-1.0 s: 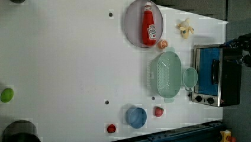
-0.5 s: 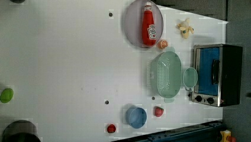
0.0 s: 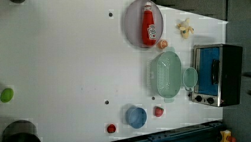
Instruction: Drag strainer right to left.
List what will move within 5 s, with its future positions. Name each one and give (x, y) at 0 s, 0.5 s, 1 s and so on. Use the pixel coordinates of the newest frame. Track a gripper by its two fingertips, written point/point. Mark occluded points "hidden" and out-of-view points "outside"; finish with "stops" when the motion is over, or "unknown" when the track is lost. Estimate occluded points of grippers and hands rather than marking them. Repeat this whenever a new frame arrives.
green oval strainer: (165, 75) (165, 75) (165, 75) (165, 75) (164, 75) (158, 74) (148, 74) (139, 73) (132, 74) (121, 72) (109, 73)
black robot gripper: (242, 75)/(248, 92) (203, 72)/(209, 89) (167, 70)/(172, 86) (160, 67)/(160, 84) (158, 67)/(158, 84) (151, 67)/(154, 85) (140, 67)/(141, 85) (129, 66)/(131, 86) (122, 67)/(124, 87) (108, 65)/(111, 85) (95, 65)/(98, 87)

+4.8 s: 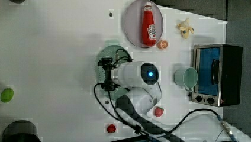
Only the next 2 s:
green oval strainer: (113, 71) (105, 75) (98, 78) stops
black robot gripper: (98, 63)/(101, 85) (89, 67)/(92, 89) (80, 70)/(84, 92) (89, 74)/(95, 95) (116, 63)/(127, 83)

